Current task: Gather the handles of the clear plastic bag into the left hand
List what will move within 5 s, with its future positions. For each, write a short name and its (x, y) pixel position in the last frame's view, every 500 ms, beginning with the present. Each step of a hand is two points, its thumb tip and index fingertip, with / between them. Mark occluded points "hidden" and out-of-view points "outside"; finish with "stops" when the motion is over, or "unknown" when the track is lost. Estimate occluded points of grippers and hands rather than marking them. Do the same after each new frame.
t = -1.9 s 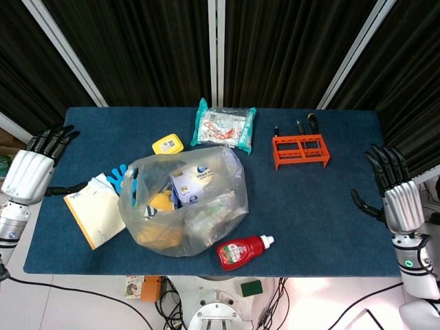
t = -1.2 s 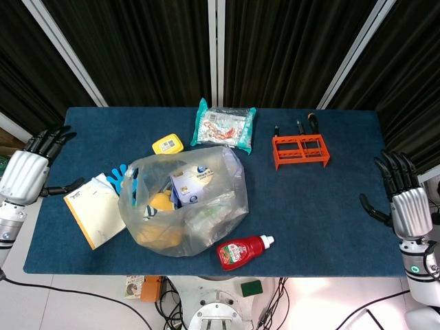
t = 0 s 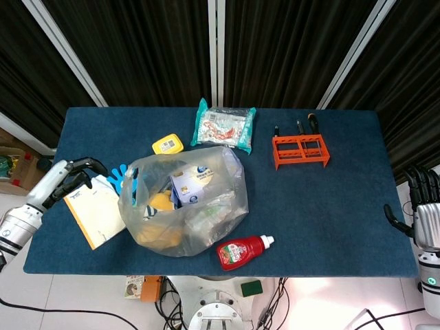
clear plastic bag with groceries: (184, 201) (184, 201) (186, 201) (189, 202) (192, 202) (194, 203) (193, 204) (194, 204) (195, 203) (193, 201) (191, 199)
left robot hand: (85, 176)/(108, 175) (113, 178)/(133, 174) (122, 175)/(146, 183) (130, 174)/(159, 191) (135, 176)/(168, 196) (134, 172)/(170, 194) (150, 186)/(175, 206) (164, 197)/(182, 218) (159, 192)/(185, 213) (140, 172)/(169, 195) (128, 162)/(161, 187)
right robot hand: (386, 205)/(404, 171) (386, 206)/(404, 172) (385, 205)/(403, 172) (384, 205)/(402, 172) (383, 204)/(400, 171) (376, 201)/(391, 167) (359, 196)/(370, 160) (364, 194)/(377, 157) (359, 192)/(372, 155) (314, 204)/(316, 160) (272, 212)/(267, 167)

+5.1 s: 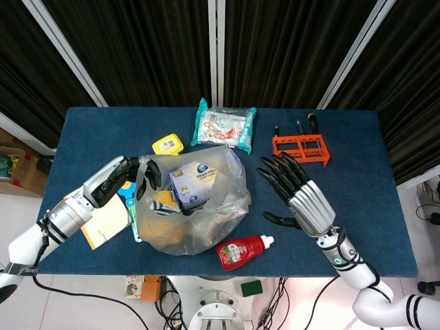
left robot hand: (126, 160)/(159, 186) (119, 156)/(153, 181) (119, 156)/(153, 181) (121, 152)/(156, 179) (127, 145)/(162, 174) (132, 139)/(173, 169) (130, 133)/(186, 159) (143, 141)/(190, 157) (153, 144)/(194, 160) (158, 147)/(196, 167) (167, 148)/(203, 168)
right robot hand: (263, 214)/(257, 169) (234, 204)/(223, 157) (214, 187)/(201, 145) (204, 173)/(186, 128) (197, 162)/(170, 114) (187, 160)/(158, 110) (183, 157)/(152, 104) (174, 153)/(144, 101) (168, 154)/(138, 104) (166, 156)/(135, 107) (170, 150)/(139, 97)

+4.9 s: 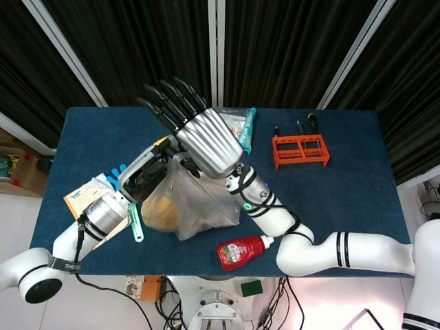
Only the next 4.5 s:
clear plastic bag with groceries: (191, 192) (192, 189) (195, 189) (197, 193) (196, 193) (195, 193) (192, 190) (188, 183) (183, 174) (181, 165)
left robot hand: (165, 148)/(201, 169) (173, 147)/(209, 164) (170, 148)/(209, 163) (165, 148)/(198, 168) (157, 148)/(191, 173) (159, 155)/(189, 185) (149, 147)/(181, 179) (140, 130)/(176, 163) (136, 116)/(176, 147) (126, 109)/(182, 131)
right robot hand: (168, 151)/(137, 100) (177, 146)/(147, 90) (183, 140)/(158, 84) (187, 136)/(163, 79) (190, 133)/(166, 76) (193, 129)/(170, 73) (194, 134)/(177, 76) (201, 151)/(184, 85) (243, 148)/(239, 75) (313, 150)/(338, 76)

